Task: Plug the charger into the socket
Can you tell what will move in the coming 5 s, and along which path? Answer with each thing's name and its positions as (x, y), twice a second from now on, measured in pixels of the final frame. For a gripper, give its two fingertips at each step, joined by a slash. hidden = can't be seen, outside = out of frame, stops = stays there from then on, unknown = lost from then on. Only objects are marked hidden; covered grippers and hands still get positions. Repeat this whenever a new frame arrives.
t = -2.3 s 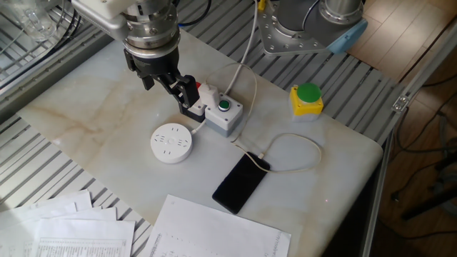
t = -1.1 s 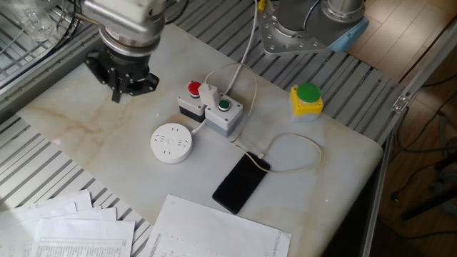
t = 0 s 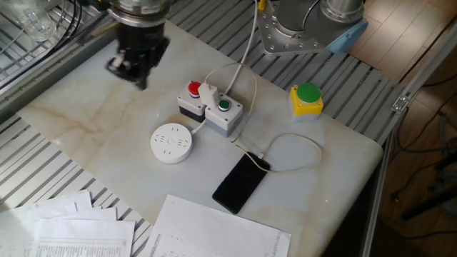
gripper: (142, 83)/(142, 84) (162, 65)/(158, 71) (172, 73)/(166, 83) (174, 81)/(169, 90) (161, 82)/(154, 91) (168, 76)/(158, 92) (187, 71)/(178, 87) (197, 72)/(187, 88) (191, 75)/(178, 88) (199, 81)/(170, 85) (198, 89)/(179, 87)

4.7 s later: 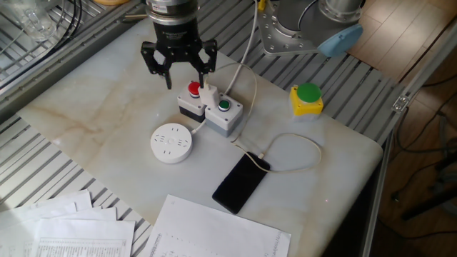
gripper: (202, 84)/(173, 85) (196, 92)/(180, 89) (195, 108)/(185, 104) (196, 115)/(187, 110) (194, 118)/(186, 113) (186, 105)/(179, 104) (166, 90)/(161, 92) (182, 77)/(171, 92) (190, 74)/(182, 90) (192, 77)/(185, 89) (185, 73)/(176, 88)

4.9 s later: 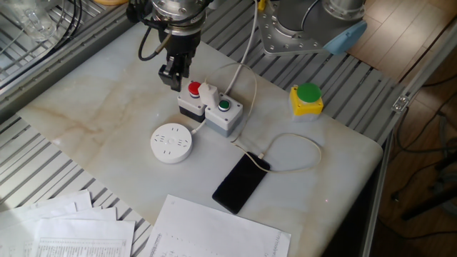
white charger plug: (208, 95) (208, 95) (208, 95) (208, 95) (208, 95) (208, 95) (209, 94) (210, 94) (210, 90) (201, 76) (191, 89)
gripper: (185, 74)/(176, 88) (193, 68)/(183, 85) (203, 69)/(191, 85) (206, 73)/(195, 89) (208, 77)/(197, 92) (211, 79)/(200, 93) (216, 80)/(204, 95) (213, 89)/(211, 92) (210, 88)/(210, 88) (201, 71)/(201, 72) (190, 80)/(189, 80)

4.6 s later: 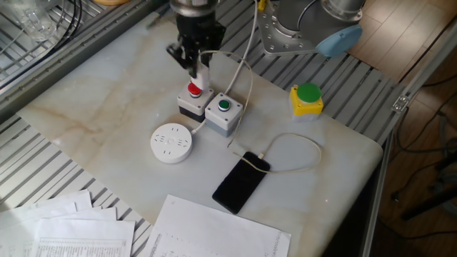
white charger plug: (201, 76) (189, 92) (177, 108) (175, 117) (175, 123) (173, 125) stops
gripper: (201, 72)/(201, 72) (190, 80)/(189, 80) (181, 97)/(180, 97) (177, 113)/(176, 113) (177, 117)/(177, 117) (175, 122)/(174, 122) stops

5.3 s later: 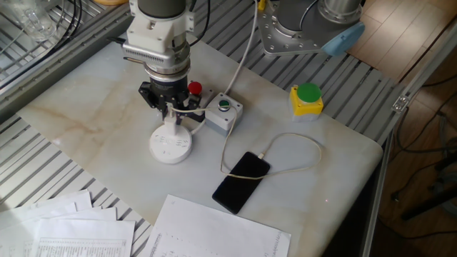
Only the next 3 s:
white charger plug: (170, 126) (168, 128) (167, 133) (166, 138) stops
round white power socket: (171, 143) (168, 144) (167, 149) stops
gripper: (172, 121)/(172, 121) (171, 124)/(170, 124) (173, 132)/(164, 130) (180, 132)/(147, 127) (188, 109)/(158, 107) (190, 78)/(189, 78) (196, 76)/(196, 76)

